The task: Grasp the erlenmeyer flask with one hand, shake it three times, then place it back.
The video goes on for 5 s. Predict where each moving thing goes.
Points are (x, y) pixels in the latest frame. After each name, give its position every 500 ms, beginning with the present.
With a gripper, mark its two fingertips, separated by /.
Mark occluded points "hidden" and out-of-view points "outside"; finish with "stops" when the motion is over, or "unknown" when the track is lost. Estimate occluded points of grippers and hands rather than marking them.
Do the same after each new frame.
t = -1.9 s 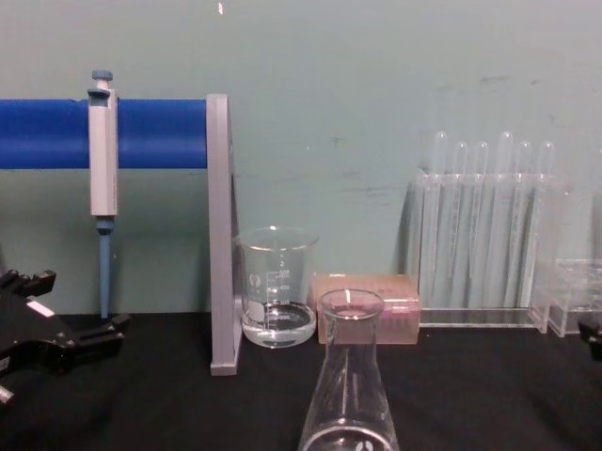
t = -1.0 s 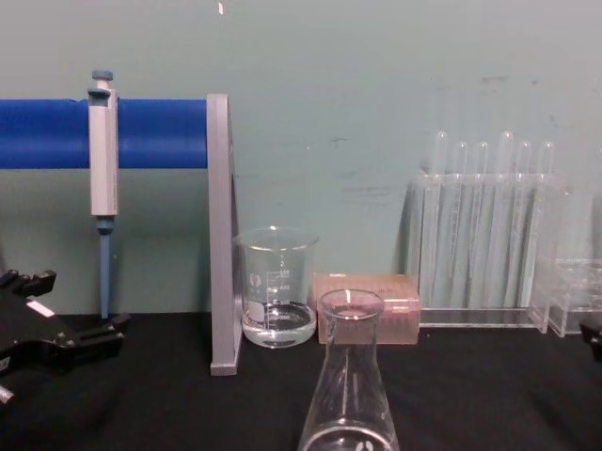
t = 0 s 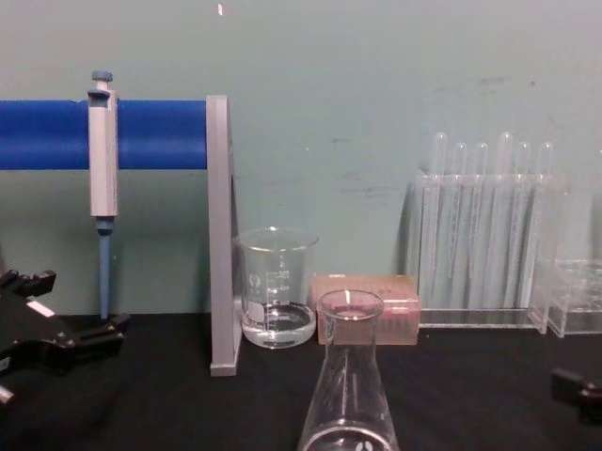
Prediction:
robot's right gripper: (562, 380)/outside (486, 384)/(538, 340) (427, 376)/(475, 332) (373, 357)/(418, 315) (337, 341)/(381, 302) (321, 345)/(365, 304) (318, 349)/(363, 308) (317, 353)/(361, 311) (317, 353)/(362, 312) (318, 351)/(360, 312) (326, 341)/(350, 319)

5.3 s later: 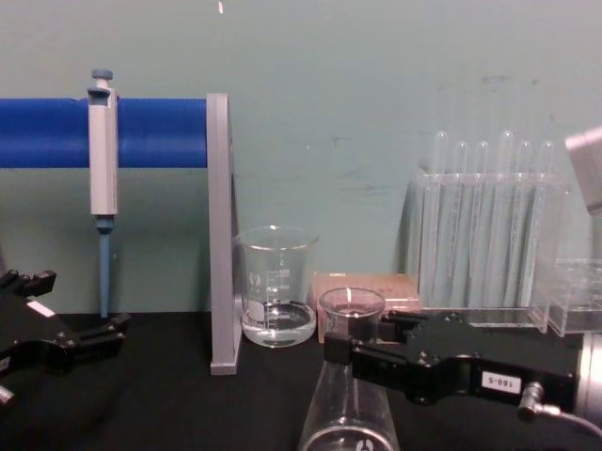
glass erlenmeyer flask: (349, 395) (367, 357) (388, 310) (441, 242) (468, 248) (407, 261) (300, 275) (300, 271) (434, 236) (509, 233) (523, 234)
robot's right gripper: (329, 339)/(349, 320) (331, 338)/(352, 320) (377, 238)/(401, 227) (431, 166)/(463, 160) (458, 173)/(492, 167) (399, 186)/(430, 178) (267, 199)/(297, 183) (264, 195)/(295, 179) (417, 162)/(451, 152) (584, 162)/outside (517, 163)/(554, 154)

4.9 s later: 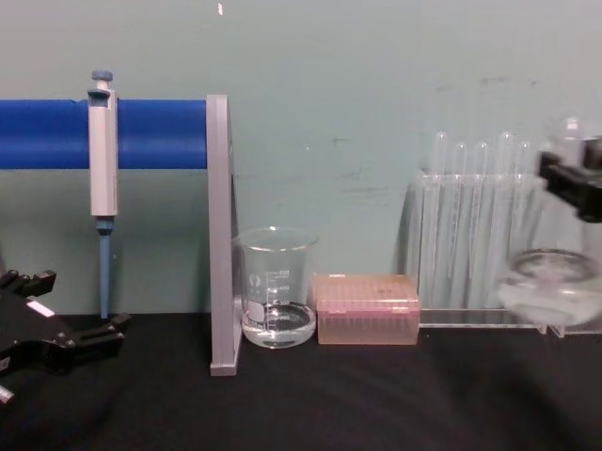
glass erlenmeyer flask: (557, 232) (401, 251) (325, 267) (357, 268) (431, 264) (505, 260) (416, 267) (344, 280) (329, 285) (334, 310) (340, 341)
robot's right gripper: (546, 161)/(584, 152) (373, 176)/(406, 165) (293, 193)/(324, 180) (332, 186)/(363, 174) (505, 181)/(539, 172) (527, 187)/(561, 179) (408, 193)/(438, 183) (315, 204)/(345, 194) (311, 208)/(340, 196) (309, 217)/(337, 205) (321, 264)/(347, 250)

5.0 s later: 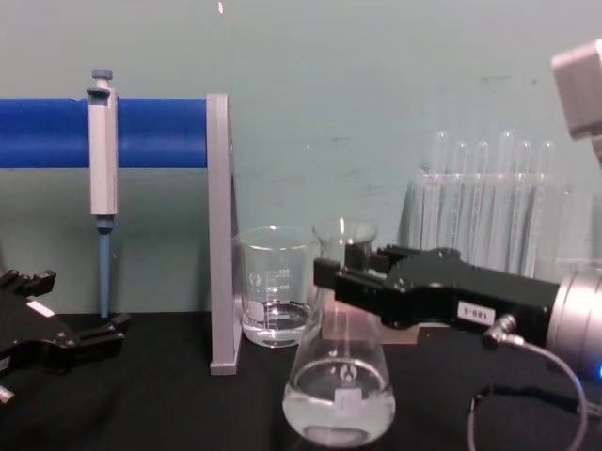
glass erlenmeyer flask: (340, 341) (338, 372) (336, 388) stops
robot's right gripper: (321, 264)/(347, 250) (316, 309)/(340, 293) (314, 328)/(338, 312) (313, 330)/(337, 314) (314, 330)/(338, 314) (314, 331)/(338, 315) (304, 338)/(346, 310) (299, 343)/(353, 307) (299, 342)/(353, 306) (309, 372)/(361, 326) (404, 370)/(455, 326)

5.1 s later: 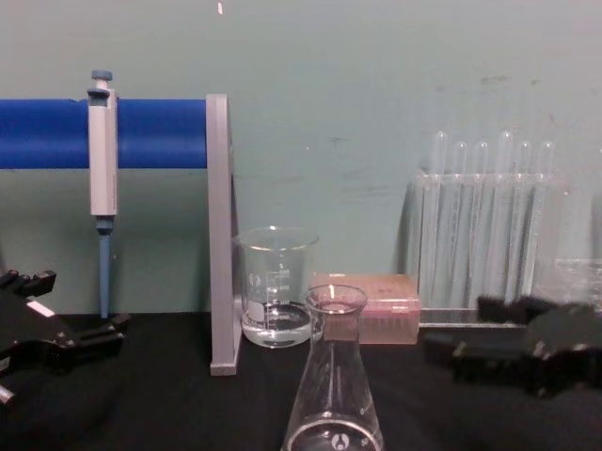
robot's right gripper: (424, 352)/(476, 310) (476, 232)/(544, 207) (459, 255)/(532, 236) (456, 328)/(526, 312) (452, 334)/(521, 318) stops

